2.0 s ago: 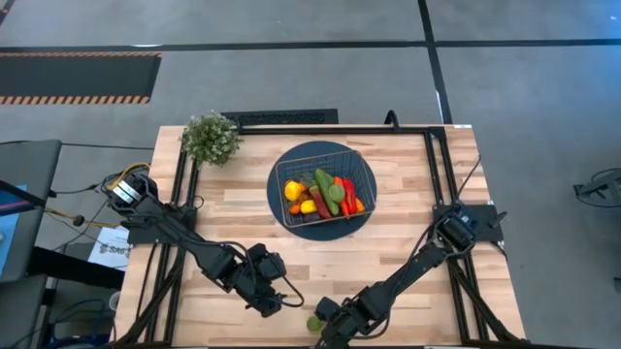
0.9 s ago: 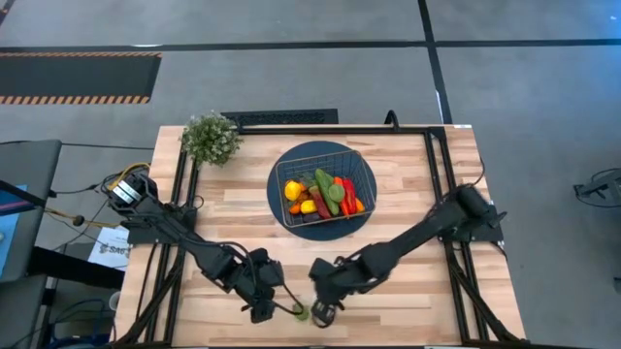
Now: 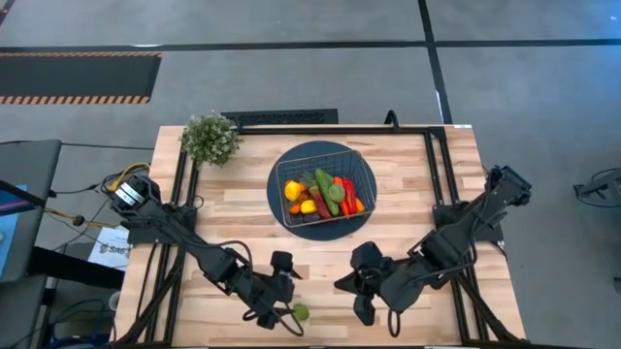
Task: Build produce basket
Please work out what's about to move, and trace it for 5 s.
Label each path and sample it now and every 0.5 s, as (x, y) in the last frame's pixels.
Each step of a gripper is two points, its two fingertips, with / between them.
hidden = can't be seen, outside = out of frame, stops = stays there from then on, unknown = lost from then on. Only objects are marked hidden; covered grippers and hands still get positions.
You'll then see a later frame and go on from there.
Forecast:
green lime: (301, 312) (301, 312) (301, 312) (301, 312) (301, 312) (301, 312) hidden hidden hidden (314, 232) hidden
robot's left gripper: (302, 279)/(295, 309) (307, 285)/(305, 314) (306, 288)/(297, 318) (307, 296)/(297, 324) (309, 299)/(299, 327) (308, 298)/(300, 326) (307, 301)/(296, 327) (309, 305)/(299, 330) (307, 311)/(304, 321) (313, 274)/(312, 283) (316, 195)/(319, 202)
robot's right gripper: (335, 287)/(335, 286) (329, 291)/(329, 291) (332, 306)/(332, 306) (339, 299)/(339, 299) (339, 295)/(339, 295) (340, 296)/(340, 295) (340, 296)/(340, 296) (340, 296)/(340, 296) (341, 295)/(341, 295) (341, 294)/(341, 294) (334, 282)/(334, 282)

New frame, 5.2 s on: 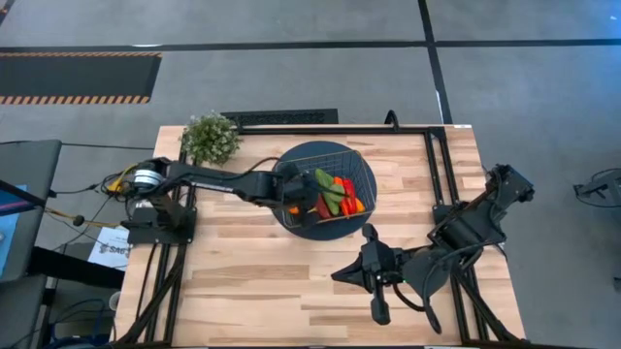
robot's left gripper: (311, 193)/(314, 199) (309, 201)/(313, 211) (306, 189)/(316, 212) (259, 196)/(273, 212) (245, 224)/(253, 233) (250, 208)/(254, 212) (278, 206)/(280, 212) (262, 207)/(264, 212) (247, 212)/(249, 217) (243, 214)/(245, 219) (250, 221)/(251, 226)
robot's right gripper: (334, 280)/(334, 279) (335, 278)/(335, 278) (343, 262)/(343, 262) (386, 226)/(386, 226) (386, 254)/(386, 254) (404, 223)/(404, 223) (367, 225)/(367, 225) (379, 210)/(379, 210) (401, 203)/(401, 203) (396, 202)/(396, 202) (396, 207)/(396, 206)

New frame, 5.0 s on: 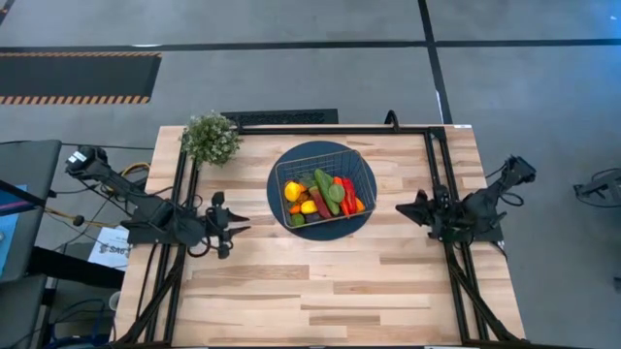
robot's right gripper: (396, 207)/(396, 206) (398, 207)/(397, 205) (397, 195)/(396, 193) (389, 187)/(389, 186) stops

